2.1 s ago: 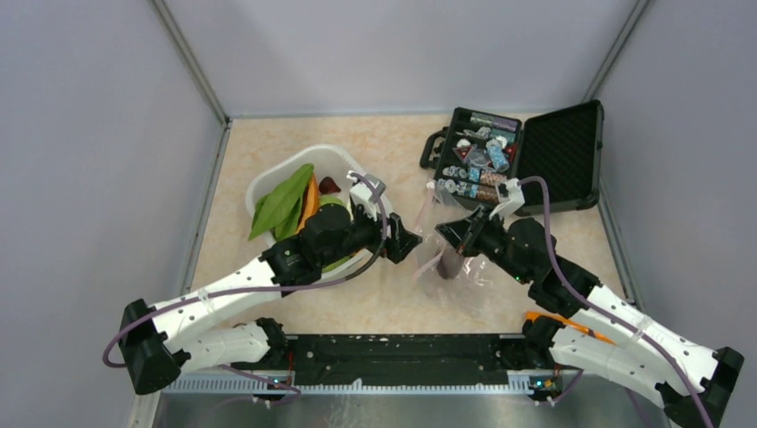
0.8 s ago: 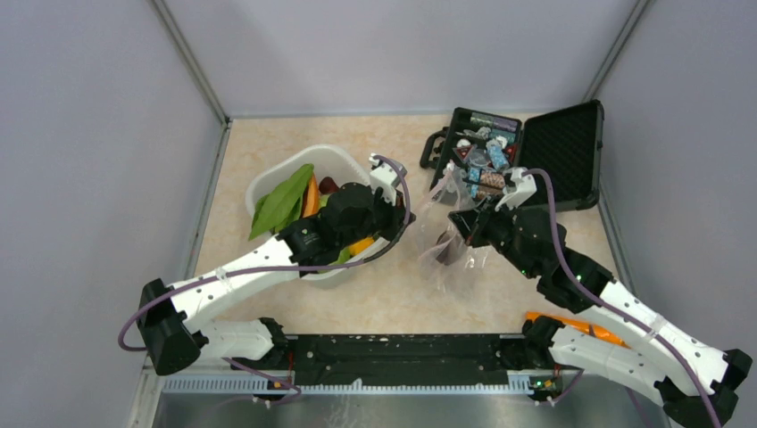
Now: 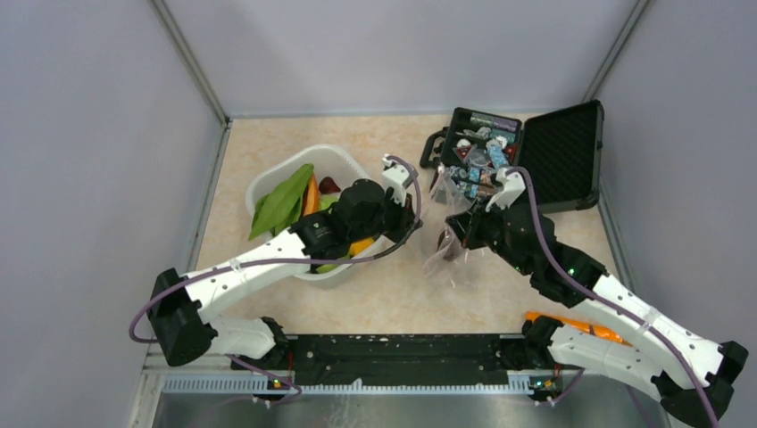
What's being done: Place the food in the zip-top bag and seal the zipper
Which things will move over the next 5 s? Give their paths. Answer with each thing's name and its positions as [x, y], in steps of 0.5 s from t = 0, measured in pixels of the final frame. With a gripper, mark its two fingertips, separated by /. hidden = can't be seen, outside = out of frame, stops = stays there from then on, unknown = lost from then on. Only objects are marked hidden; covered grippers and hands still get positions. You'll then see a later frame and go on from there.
clear zip-top bag: [451, 231] [474, 190] [463, 209] [458, 220] [454, 219] [443, 222] [444, 221] [441, 223] stops
dark red round fruit: [450, 245] [461, 201] [458, 235] [464, 251] [476, 245] [473, 244] stops
robot's left gripper: [421, 222]/[421, 222] [442, 182]/[442, 182] [443, 196]/[443, 196] [437, 206]/[437, 206] [408, 220]/[409, 220] [390, 206]/[398, 207] [379, 203]/[406, 211] [335, 200]/[368, 206] [330, 213]/[358, 217] [319, 210]/[349, 214] [311, 217]/[331, 218]
robot's right gripper: [449, 217]/[449, 217] [506, 188]/[506, 188] [479, 200]/[479, 200] [484, 185]/[484, 185] [453, 212]/[453, 212] [442, 206]/[442, 206] [438, 205]/[438, 205] [426, 205]/[426, 205] stops

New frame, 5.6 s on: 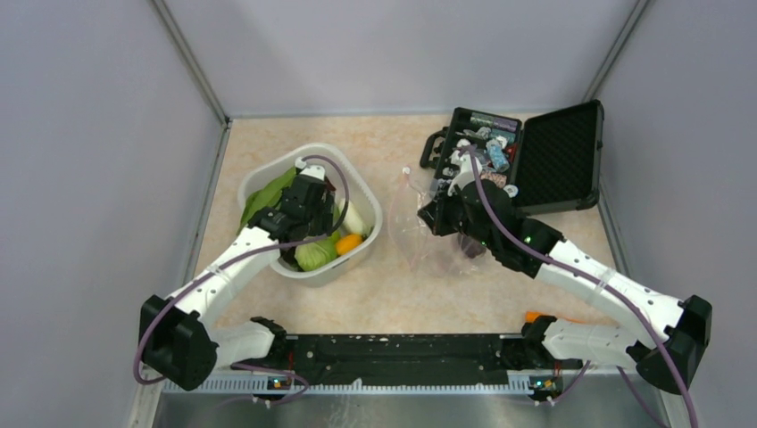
orange and dark red food slice: hidden hidden hidden hidden [306, 214] [312, 214] hidden hidden [293, 184] [334, 202] [363, 239]
robot's left gripper: [297, 220]/[324, 223] [288, 219]/[312, 221] [285, 222]/[303, 224] [290, 221]/[297, 222] [306, 208]/[310, 208] [312, 223]/[317, 224] [307, 219]/[326, 222] [298, 220]/[313, 223] [289, 208]/[297, 209] [340, 219]/[346, 222] [358, 255]/[361, 257]

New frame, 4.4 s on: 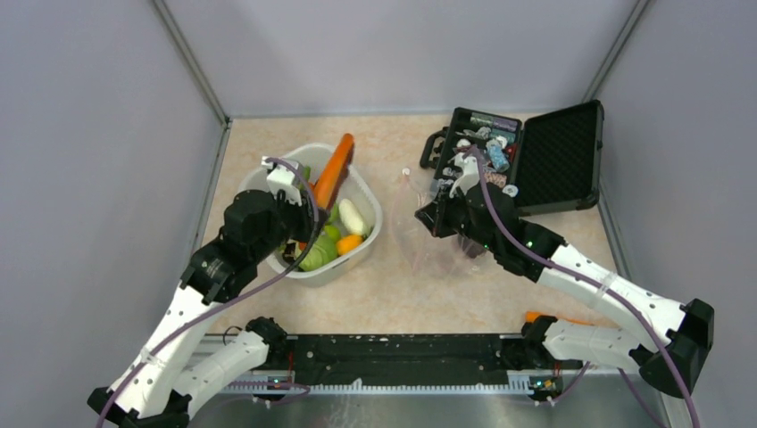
clear zip-top bag: [438, 229] [439, 228] [443, 226] [446, 226] [441, 231] [433, 237] stops
dark red round fruit: [471, 242] [472, 242] [475, 243] [478, 244] hidden hidden hidden hidden hidden [464, 261] [466, 259]
orange and dark red food slice: [325, 192] [355, 229] [376, 250] [378, 248] [378, 241] [387, 236] [388, 234] [389, 233] [399, 239] [414, 247] [415, 246]
robot's left gripper: [322, 210]/[329, 212] [357, 248]/[361, 250] [368, 262]/[371, 262] [366, 258]/[371, 258] [370, 248]/[374, 247] [381, 244]/[384, 242] [384, 237]/[388, 234] [387, 245]/[392, 242] [384, 237]/[399, 228] [363, 218]/[384, 215] [365, 234]/[386, 232]
robot's right gripper: [417, 211]/[417, 211] [420, 208]/[420, 208] [422, 207]/[422, 207] [427, 213]/[427, 213] [418, 217]/[418, 217] [408, 227]/[408, 227] [400, 231]/[400, 231] [397, 227]/[397, 227] [395, 223]/[395, 223] [413, 214]/[413, 214] [411, 215]/[411, 215]

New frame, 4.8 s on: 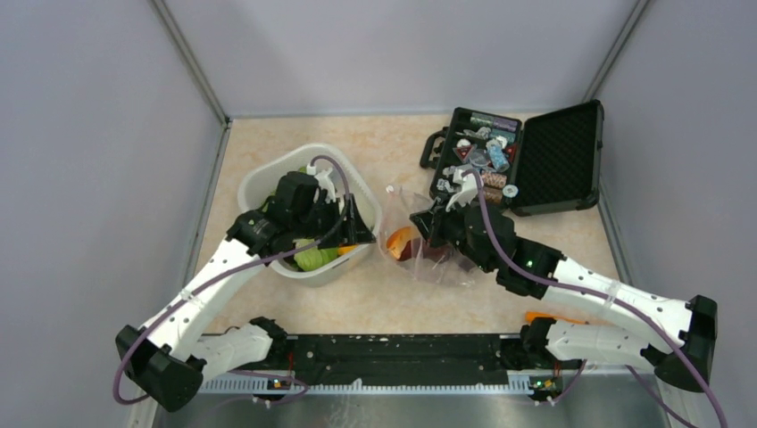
clear zip-top bag: [428, 240] [428, 235] [426, 223] [426, 205] [441, 237] [429, 240] [431, 233] stops
dark red round fruit: [466, 259] [459, 257] [441, 252] [426, 231] [469, 276] [460, 271] [457, 261] stops
orange and dark red food slice: [415, 246] [417, 244] [420, 240] [422, 228] [438, 261] [428, 262] stops
robot's left gripper: [354, 241]/[375, 238] [377, 222]/[388, 221] [397, 197]/[397, 197] [417, 168]/[417, 168] [406, 204]/[406, 204] [384, 200]/[384, 200] [363, 201]/[391, 205] [309, 196]/[345, 195] [297, 238]/[333, 235] [294, 254]/[329, 249] [309, 252]/[322, 251]
robot's right gripper: [413, 214]/[413, 214] [411, 216]/[411, 216] [423, 210]/[423, 210] [445, 196]/[445, 196] [423, 210]/[423, 210] [421, 213]/[421, 213] [424, 207]/[424, 207] [420, 207]/[420, 207] stops

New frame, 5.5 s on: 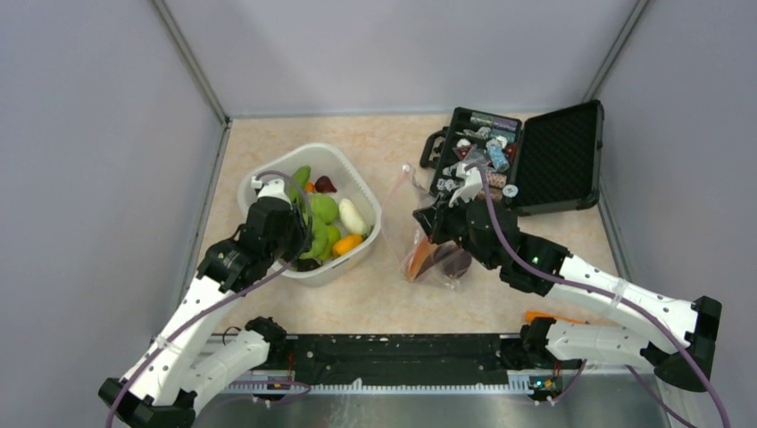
green cabbage: [305, 236] [335, 213] [374, 208] [383, 209] [390, 209] [395, 207] [399, 212] [405, 217] [414, 219] stops
robot's left gripper: [299, 237]/[311, 235] [326, 213]/[338, 214] [368, 208]/[374, 212] [389, 214]/[397, 218] [378, 217]/[392, 217] [386, 204]/[403, 206] [395, 213]/[412, 217] [387, 208]/[417, 217] [369, 181]/[404, 192] [378, 208]/[398, 212] [391, 215]/[391, 215]
robot's right gripper: [416, 211]/[416, 211] [415, 211]/[415, 211] [414, 211]/[414, 211] [415, 211]/[415, 211] [413, 211]/[413, 211] [411, 208]/[411, 208] [411, 201]/[411, 201] [413, 198]/[413, 198] [432, 191]/[432, 191] [430, 197]/[430, 197] [428, 198]/[428, 198]

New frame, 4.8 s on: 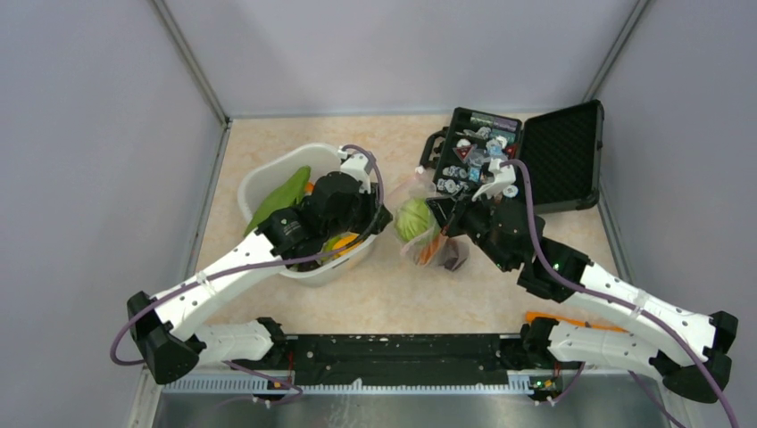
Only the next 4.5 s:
clear zip-top bag: [428, 225] [420, 215] [448, 222] [448, 232] [439, 237] stops
dark red round fruit: [453, 254] [428, 259] [462, 269] [471, 277] stops
orange and dark red food slice: [432, 248] [424, 248] [451, 252] [451, 258] [444, 262] stops
green cabbage: [415, 220] [419, 216] [463, 226] [471, 234] [463, 238] stops
robot's left gripper: [384, 215]/[391, 216] [394, 192]/[394, 192] [413, 187]/[413, 187] [375, 204]/[402, 207] [322, 200]/[357, 199] [299, 224]/[334, 231] [307, 227]/[329, 235] [300, 229]/[323, 238] [316, 238]/[316, 238] [313, 211]/[313, 211]
robot's right gripper: [428, 198]/[428, 198] [435, 193]/[435, 193] [472, 188]/[472, 188] [437, 197]/[437, 197] [424, 198]/[424, 198] stops

